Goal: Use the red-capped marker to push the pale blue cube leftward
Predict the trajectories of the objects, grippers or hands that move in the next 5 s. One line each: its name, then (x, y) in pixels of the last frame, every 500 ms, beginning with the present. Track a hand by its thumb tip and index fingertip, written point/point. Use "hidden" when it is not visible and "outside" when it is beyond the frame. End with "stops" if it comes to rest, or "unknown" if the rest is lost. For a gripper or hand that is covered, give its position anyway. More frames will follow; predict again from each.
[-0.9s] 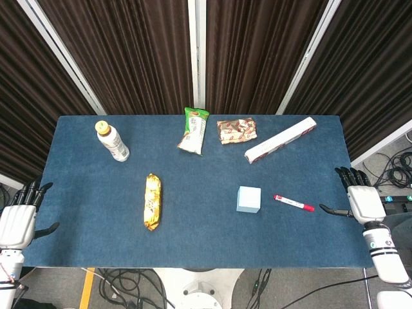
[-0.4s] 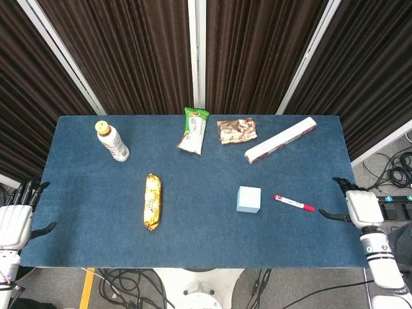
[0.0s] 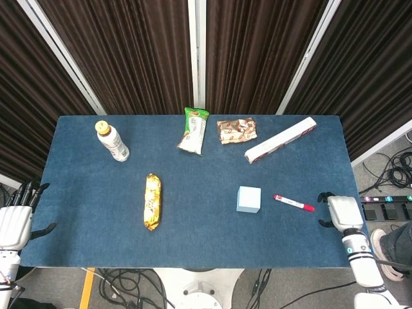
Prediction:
red-capped marker: (294, 203) (294, 203) (294, 203) (294, 203) (294, 203) (294, 202) (295, 200) (296, 196) (294, 202) (278, 201) (275, 200)
pale blue cube: (248, 200) (248, 200) (248, 200) (248, 200) (248, 200) (248, 200) (248, 200) (248, 200) (248, 200) (247, 200) (240, 199)
right robot hand: (320, 221)/(319, 201) (308, 213)/(308, 196) (305, 211)/(304, 198) (302, 210)/(302, 200) (301, 209)/(301, 202) (300, 208)/(300, 202) (302, 207)/(302, 200) (304, 203)/(304, 196) (302, 206)/(300, 200) (286, 205)/(284, 198) (284, 204)/(282, 197)

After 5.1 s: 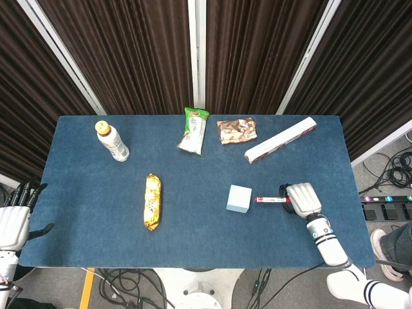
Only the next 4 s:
red-capped marker: (275, 200) (252, 200) (256, 200) (230, 199) (241, 197) (275, 200) (291, 204) stops
pale blue cube: (239, 199) (222, 198) (218, 198) (199, 197) stops
right robot hand: (284, 203)/(281, 197) (261, 203)/(259, 197) (265, 203)/(262, 197) (239, 202)/(236, 196) (250, 201)/(248, 194) (285, 204)/(282, 198) (300, 210)/(298, 200) (300, 213)/(299, 189) (309, 203)/(319, 174)

